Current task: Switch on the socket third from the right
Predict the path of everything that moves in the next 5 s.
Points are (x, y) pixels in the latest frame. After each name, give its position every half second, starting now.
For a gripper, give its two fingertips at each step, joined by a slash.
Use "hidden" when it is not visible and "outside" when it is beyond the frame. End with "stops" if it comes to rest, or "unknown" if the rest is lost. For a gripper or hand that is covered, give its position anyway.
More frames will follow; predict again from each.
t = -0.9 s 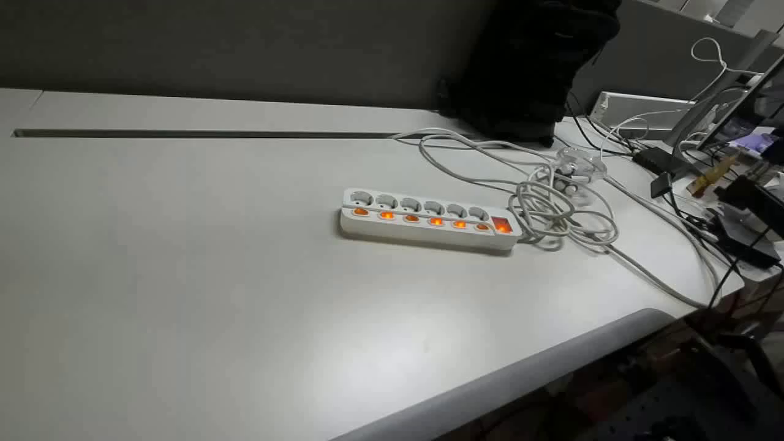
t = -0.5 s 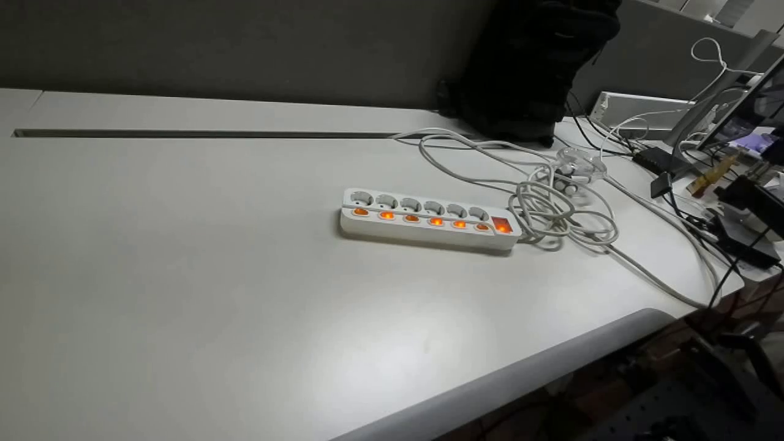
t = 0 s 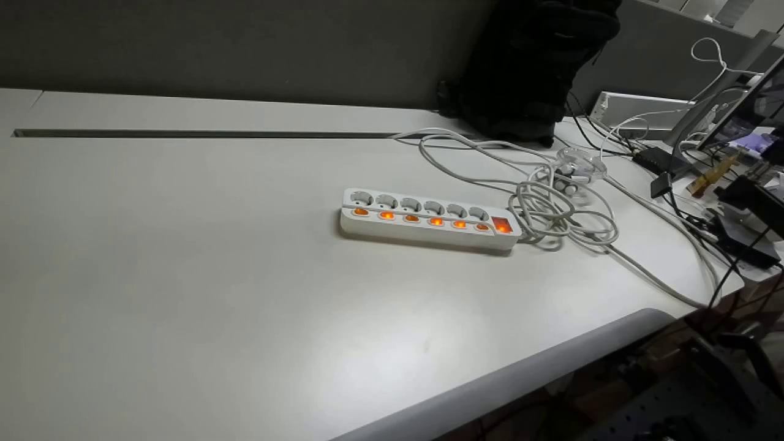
black robot gripper: outside outside outside outside outside outside outside (420, 190)/(430, 189) (421, 193)/(429, 194) (421, 206)/(427, 208) (419, 216)/(424, 217)

